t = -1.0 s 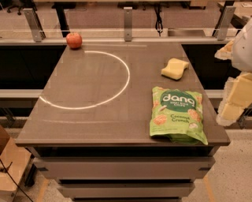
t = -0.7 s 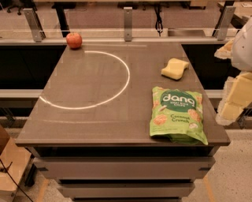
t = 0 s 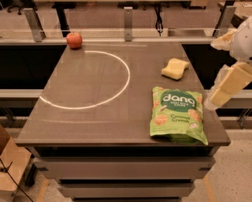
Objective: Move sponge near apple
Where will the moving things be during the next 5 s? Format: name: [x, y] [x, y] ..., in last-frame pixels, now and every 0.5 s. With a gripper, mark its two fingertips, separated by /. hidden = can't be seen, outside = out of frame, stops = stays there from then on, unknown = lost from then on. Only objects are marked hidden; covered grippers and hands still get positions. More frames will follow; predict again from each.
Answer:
robot gripper: [209, 106]/[212, 44] [203, 93]/[212, 39] [201, 87]/[213, 37] [191, 82]/[206, 38] [181, 79]/[199, 41] [174, 78]/[194, 44] [170, 79]/[193, 48] [168, 79]/[190, 49] [165, 78]/[187, 50] [163, 78]/[185, 52] [161, 79]/[184, 56]

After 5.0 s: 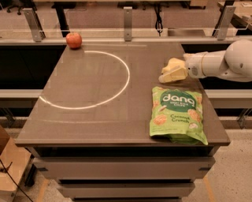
yellow sponge: [175, 69] [175, 67] [172, 65] [166, 57] [160, 49] [153, 51] [138, 52] [125, 51] [113, 50] [106, 49] [101, 49]
robot gripper: [161, 79]/[184, 56] [161, 77]/[181, 58] [161, 71]/[176, 57] [156, 64]/[169, 50] [150, 57]/[162, 42] [144, 58]/[155, 43] [129, 59]/[140, 44] [116, 57]/[127, 43] [105, 56]/[116, 43] [98, 54]/[109, 42] [93, 54]/[104, 42]

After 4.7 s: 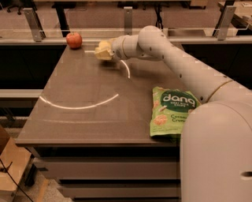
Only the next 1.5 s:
yellow sponge: [104, 49] [99, 49] [94, 49] [91, 49]
robot gripper: [96, 54]/[107, 42] [91, 54]/[102, 42] [86, 54]/[97, 42] [82, 54]/[94, 42]

